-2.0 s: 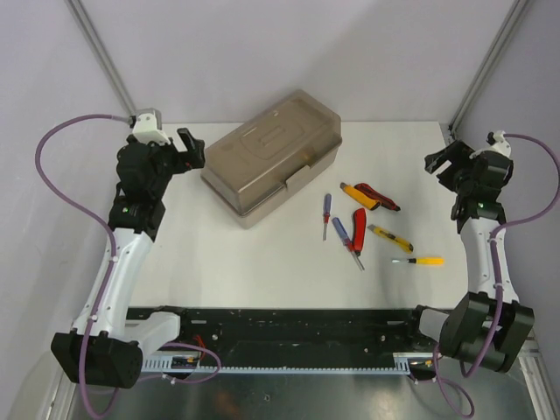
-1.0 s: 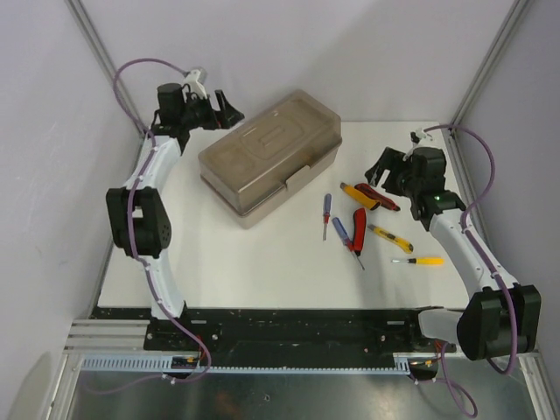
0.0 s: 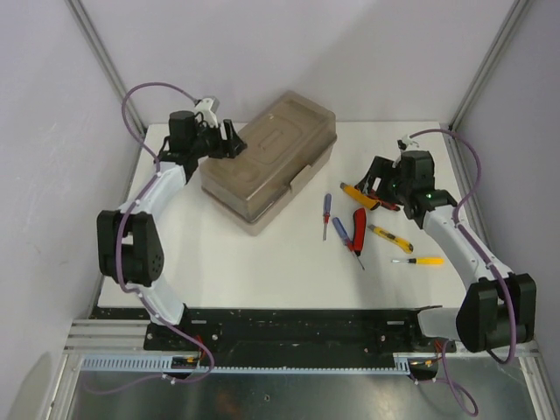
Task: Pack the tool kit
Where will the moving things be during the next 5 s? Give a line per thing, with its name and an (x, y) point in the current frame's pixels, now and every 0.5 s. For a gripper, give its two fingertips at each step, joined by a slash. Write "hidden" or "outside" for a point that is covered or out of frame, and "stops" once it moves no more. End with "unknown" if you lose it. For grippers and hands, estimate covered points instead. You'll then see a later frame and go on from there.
translucent brown toolbox: (269, 162) (266, 170) (264, 177) (263, 179) (262, 179) (261, 178) stops
robot's left gripper: (229, 144)/(247, 145) (223, 173)/(241, 171) (223, 202)/(242, 195) (223, 203)/(241, 195) (223, 204)/(241, 196) (223, 203)/(241, 196) (222, 203)/(241, 196) (220, 202)/(240, 195) (220, 202)/(240, 195) (219, 201)/(239, 195) (214, 202)/(236, 197)
robot's right gripper: (358, 185)/(380, 192) (325, 179)/(343, 187) (308, 176)/(314, 190) (303, 182)/(303, 199) (300, 184)/(300, 197) (298, 183)/(298, 195) (298, 184)/(297, 194) (296, 183)/(298, 192) (296, 184)/(300, 193) (296, 181)/(303, 191) (299, 176)/(314, 183)

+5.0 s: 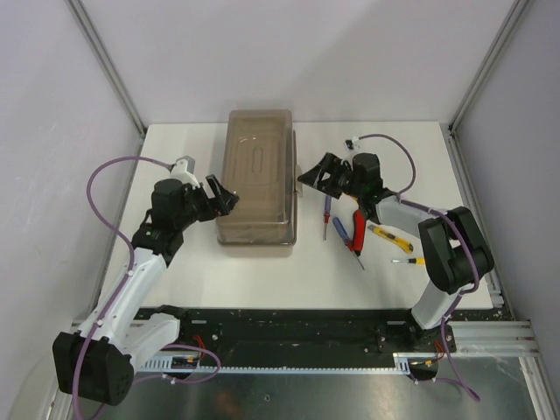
robot's right gripper: (299, 178)/(313, 185) (296, 184)/(312, 186) (296, 183)/(315, 182) (312, 181)/(332, 180) (299, 196)/(315, 190) (294, 191)/(308, 185) (298, 187)/(306, 184) (305, 171)/(321, 170) (292, 176)/(303, 188) (291, 171)/(293, 186) (290, 171)/(291, 186)

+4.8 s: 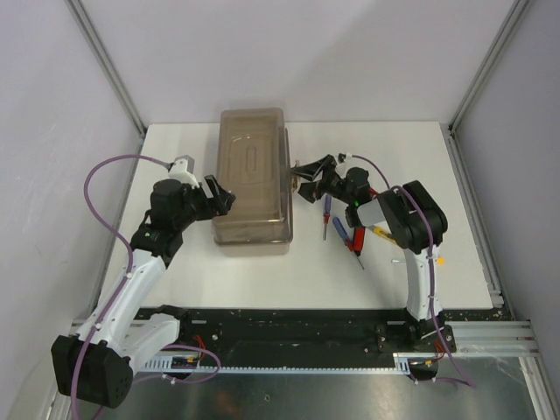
translucent brown toolbox: (253, 177) (253, 177) (253, 177) (253, 177) (253, 177) (253, 177) (252, 176) (247, 175) (232, 175) (226, 175) (225, 175)
robot's left gripper: (210, 200)/(233, 196) (207, 200)/(232, 196) (195, 175)/(224, 172) (220, 158)/(249, 160) (258, 164)/(291, 172) (269, 170)/(300, 179) (263, 175)/(287, 184) (265, 171)/(278, 173) (239, 161)/(251, 161) (233, 159)/(245, 159) (231, 160)/(243, 159)
robot's right gripper: (290, 169)/(290, 184) (293, 173)/(303, 187) (303, 182)/(316, 191) (303, 180)/(311, 187) (303, 185)/(305, 187) (304, 183)/(306, 185) (304, 184)/(306, 185) (304, 184)/(305, 185) (308, 183)/(310, 185) (295, 189)/(305, 194) (273, 201)/(286, 200)

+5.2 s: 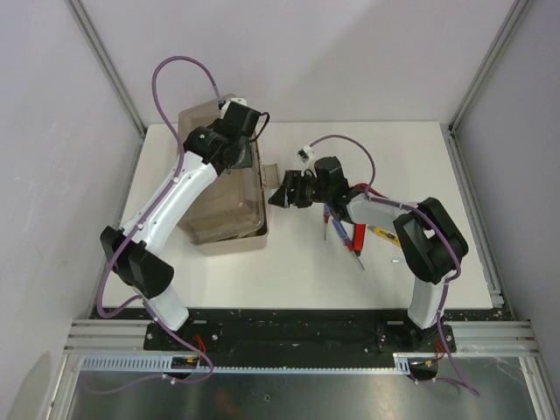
translucent brown toolbox: (224, 175) (222, 175) (221, 175) (225, 174) (227, 174) (234, 174) (245, 172) stops
robot's left gripper: (229, 160)/(241, 159) (227, 161)/(239, 160) (220, 158)/(232, 156) (197, 154)/(210, 150) (178, 166)/(191, 160) (172, 184)/(187, 175) (174, 199)/(189, 189) (177, 192)/(198, 177) (183, 183)/(202, 170) (184, 185)/(198, 174) (174, 204)/(186, 193)
robot's right gripper: (270, 201)/(284, 200) (260, 208)/(274, 205) (265, 203)/(270, 202) (279, 196)/(283, 196) (294, 190)/(295, 190) (315, 184)/(316, 184) (326, 179)/(327, 180) stops

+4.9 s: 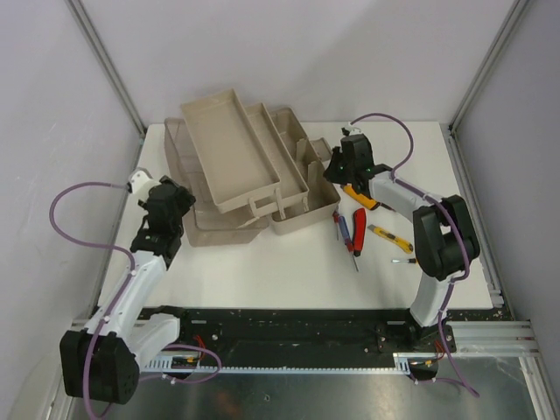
translucent brown toolbox: (247, 171) (240, 176) (234, 177) (233, 174) (234, 170) stops
large blue and red screwdriver: (347, 241) (347, 241) (347, 241) (347, 241) (347, 241) (347, 241) (347, 241) (347, 241) (346, 241) (339, 207) (304, 167)
robot's left gripper: (175, 201)/(187, 190) (185, 229)/(198, 219) (179, 228)/(187, 221) (165, 208)/(181, 198) (145, 207)/(166, 191) (127, 203)/(147, 182) (125, 180)/(147, 159) (150, 160)/(177, 149) (150, 161)/(178, 151) (146, 164)/(174, 152) (146, 174)/(173, 160)
robot's right gripper: (324, 176)/(325, 177) (314, 172)/(316, 172) (310, 174)/(312, 174) (306, 178)/(309, 179) (300, 185)/(311, 188) (303, 184)/(316, 188) (328, 168)/(347, 174) (344, 222)/(354, 223) (341, 232)/(348, 233) (345, 205)/(349, 205) (287, 142)/(290, 142)

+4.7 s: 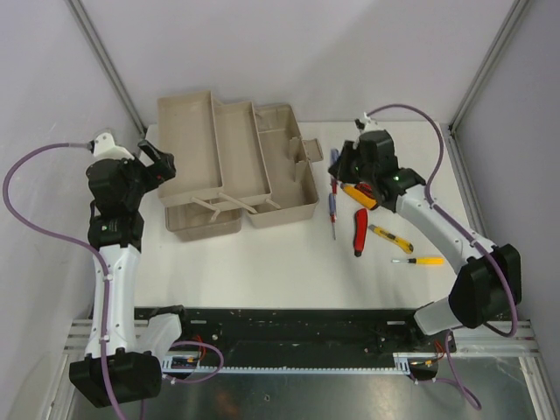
large blue and red screwdriver: (334, 175) (275, 160) (236, 158) (230, 173) (227, 173) stops
small blue and red screwdriver: (333, 214) (333, 214) (333, 214) (333, 214) (333, 214) (333, 214) (333, 214) (334, 212) (333, 198) (299, 140) (240, 156)
robot's left gripper: (142, 169)/(170, 155) (148, 180)/(174, 164) (150, 187)/(176, 170) (151, 187)/(177, 171) (152, 188)/(177, 172) (158, 186)/(186, 173) (159, 187)/(187, 174) (158, 188)/(186, 175) (158, 189)/(185, 176) stops
robot's right gripper: (331, 170)/(335, 170) (256, 141)/(259, 142) (236, 143)/(239, 143) (227, 156)/(239, 156) (243, 141)/(261, 140) (332, 177)/(350, 180) (326, 213)/(339, 215) (332, 213)/(337, 214) (336, 199)/(341, 200) (294, 140)/(299, 141) (239, 160)/(244, 160)

